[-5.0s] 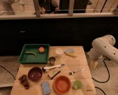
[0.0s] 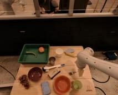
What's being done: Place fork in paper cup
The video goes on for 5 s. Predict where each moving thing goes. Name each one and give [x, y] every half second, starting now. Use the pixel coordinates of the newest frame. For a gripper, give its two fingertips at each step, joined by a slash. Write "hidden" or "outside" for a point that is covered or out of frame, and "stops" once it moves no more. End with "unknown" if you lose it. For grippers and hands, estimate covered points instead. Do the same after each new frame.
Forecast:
robot's right gripper: [80, 76]/[75, 64] [79, 77]/[75, 65] [79, 77]/[75, 65] [80, 77]/[75, 66] [80, 77]/[76, 66] [80, 77]/[76, 66] [81, 77]/[76, 66] stops

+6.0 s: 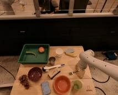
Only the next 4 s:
silver metal fork: [77, 71] [76, 70] [76, 70] [75, 69] [75, 68] [75, 67] [74, 66] [74, 65] [73, 65]
robot's right gripper: [81, 77]/[77, 66] [80, 75]/[78, 69] [79, 72]/[79, 71] [79, 72]/[79, 71] [79, 72]/[78, 72] [79, 72]/[78, 72] [78, 69]/[78, 68] [77, 66]/[76, 65] [75, 63]/[75, 62]

